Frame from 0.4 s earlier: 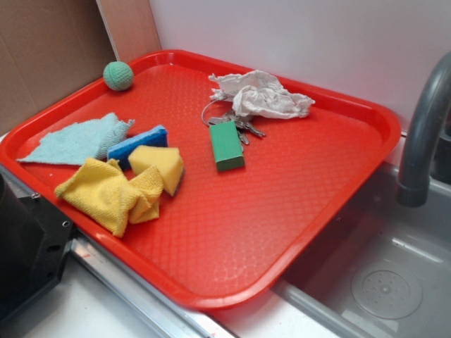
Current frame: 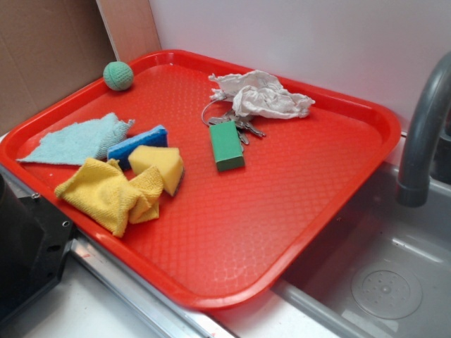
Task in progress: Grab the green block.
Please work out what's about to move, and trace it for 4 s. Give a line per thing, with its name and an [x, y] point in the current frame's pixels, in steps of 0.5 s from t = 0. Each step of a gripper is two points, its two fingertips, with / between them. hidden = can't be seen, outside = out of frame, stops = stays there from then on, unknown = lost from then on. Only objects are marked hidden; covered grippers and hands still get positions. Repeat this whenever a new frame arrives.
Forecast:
robot's right gripper: outside outside [151, 65]/[215, 50] [180, 134]/[241, 126] [202, 120]/[261, 111] [195, 139]/[252, 134] [214, 156]/[260, 154] [181, 83]/[215, 88] outside

